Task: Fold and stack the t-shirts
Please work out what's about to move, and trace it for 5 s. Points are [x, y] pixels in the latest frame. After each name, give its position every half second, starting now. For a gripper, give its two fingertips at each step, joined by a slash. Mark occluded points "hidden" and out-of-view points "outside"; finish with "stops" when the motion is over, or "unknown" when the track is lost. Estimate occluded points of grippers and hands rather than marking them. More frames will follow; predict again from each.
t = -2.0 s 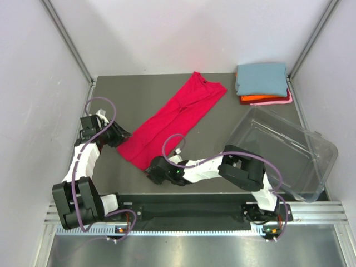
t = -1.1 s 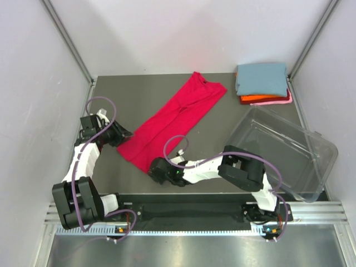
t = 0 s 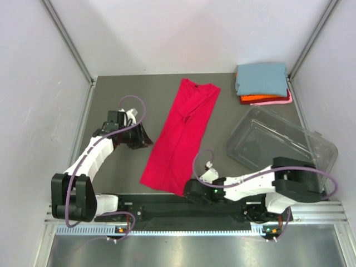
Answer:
red t-shirt: [180, 139] [188, 140] [191, 141] [192, 142] [192, 142] [192, 142] [192, 143] [193, 141] [193, 135] [193, 126] [193, 121]
robot's left gripper: [148, 145]/[153, 143] [158, 164]/[165, 163] [160, 178]/[165, 177] [160, 194]/[166, 193] [162, 196]/[169, 195] [167, 195]/[167, 195] [169, 194]/[169, 194] [172, 191]/[172, 191] [170, 169]/[170, 169] [173, 136]/[173, 136] [175, 119]/[175, 119]
robot's right gripper: [184, 193]/[184, 193] [201, 193]/[201, 193] [213, 194]/[213, 194] [213, 195]/[213, 195] [214, 195]/[214, 195] [213, 194]/[213, 194] [213, 195]/[213, 195] [213, 195]/[213, 195] [216, 175]/[216, 175] [213, 142]/[213, 142] [211, 123]/[211, 123]

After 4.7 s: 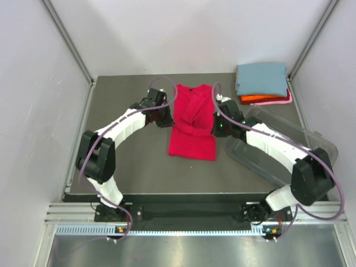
robot's left gripper: [174, 124]/[174, 124] [175, 117]/[175, 117] [174, 117]/[174, 117] [173, 116]/[173, 116] [171, 111]/[173, 110] [176, 124]/[176, 124] [178, 117]/[179, 117] [175, 101]/[175, 101] [171, 127]/[174, 127] [169, 141]/[173, 139] [171, 145]/[172, 144]
robot's right gripper: [213, 132]/[213, 132] [210, 121]/[210, 121] [212, 120]/[212, 120] [212, 117]/[212, 117] [211, 116]/[214, 116] [206, 125]/[206, 125] [203, 122]/[204, 122] [205, 110]/[206, 111] [209, 119]/[211, 119] [214, 126]/[216, 126] [215, 128]/[217, 128]

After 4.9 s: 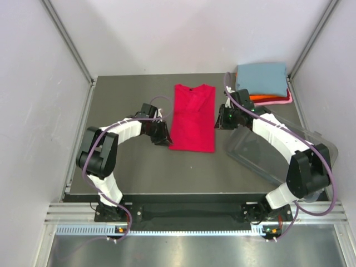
red t-shirt: [193, 118] [193, 119] [193, 120] [192, 120] [192, 120] [192, 120] [190, 123] [183, 135] stops
robot's left gripper: [169, 144]/[173, 143] [172, 149]/[172, 149] [169, 151]/[172, 150] [166, 152]/[172, 149] [166, 156]/[172, 153] [171, 152]/[171, 152] [168, 154]/[168, 154] [160, 170]/[160, 170] stops
robot's right gripper: [215, 127]/[217, 128] [216, 130]/[218, 130] [215, 132]/[218, 132] [209, 138]/[213, 138] [208, 138]/[213, 138] [208, 138]/[213, 138] [209, 147]/[214, 147] [203, 170]/[209, 170] [201, 166]/[207, 168] [202, 168]/[207, 171] [201, 169]/[206, 171]

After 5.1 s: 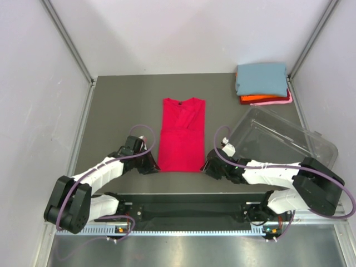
red t-shirt: [182, 136] [183, 137] [185, 134] [185, 127] [185, 122] [184, 117] [183, 114] [183, 112] stops
robot's left gripper: [158, 170]/[160, 170] [160, 170]/[160, 170] [162, 163]/[162, 163] [167, 137]/[167, 137] [165, 112]/[165, 112] [162, 99]/[162, 99] [165, 97]/[165, 97] [163, 93]/[164, 92] [159, 104]/[162, 103] [165, 121]/[167, 121] [165, 123]/[167, 122]
robot's right gripper: [201, 169]/[205, 171] [206, 170]/[206, 170] [210, 164]/[210, 164] [215, 137]/[215, 137] [208, 113]/[208, 113] [203, 96]/[203, 96] [205, 96]/[205, 96] [203, 92]/[204, 92] [206, 103]/[212, 104] [201, 120]/[207, 120] [203, 126]/[203, 126]

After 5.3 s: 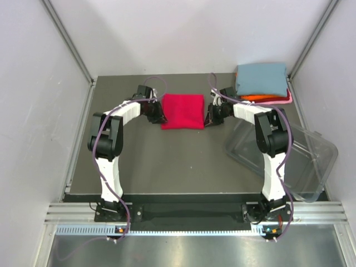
robot's left gripper: [164, 122]/[167, 121] [171, 109]/[173, 108] [177, 119]/[178, 119] [171, 120]/[173, 119] [165, 120]/[167, 119] [162, 126]/[164, 125] [163, 112]/[166, 110] stops
robot's right gripper: [203, 126]/[204, 126] [200, 104]/[206, 105] [202, 105]/[203, 105] [201, 99]/[206, 100] [196, 113]/[198, 113] [199, 124]/[201, 124] [197, 103]/[205, 104] [198, 101]/[207, 102] [197, 101]/[205, 103] [197, 101]/[203, 101] [198, 103]/[199, 103]

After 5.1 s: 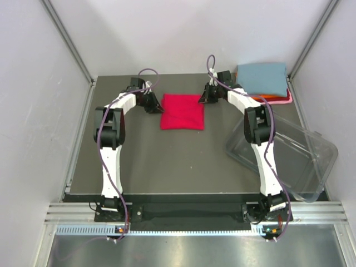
red t-shirt: [182, 112] [190, 107] [204, 100] [223, 90] [243, 80] [254, 75] [257, 76] stops
robot's left gripper: [163, 111]/[163, 111] [155, 102]/[156, 102] [154, 112]/[155, 112] [155, 115]/[156, 115] [158, 117]/[159, 116] [160, 116]/[161, 115] [160, 116]/[161, 115] [160, 116]/[161, 115] [161, 116]/[161, 115] [159, 116]/[160, 115] [154, 101]/[156, 100]
robot's right gripper: [199, 103]/[199, 103] [201, 93]/[201, 93] [211, 83]/[211, 83] [232, 69]/[232, 69] [252, 60]/[252, 60] [264, 55]/[264, 55] [273, 58]/[273, 58] [279, 57]/[280, 57] [277, 60]/[281, 59] [283, 65]/[289, 66] [253, 96]/[269, 100]

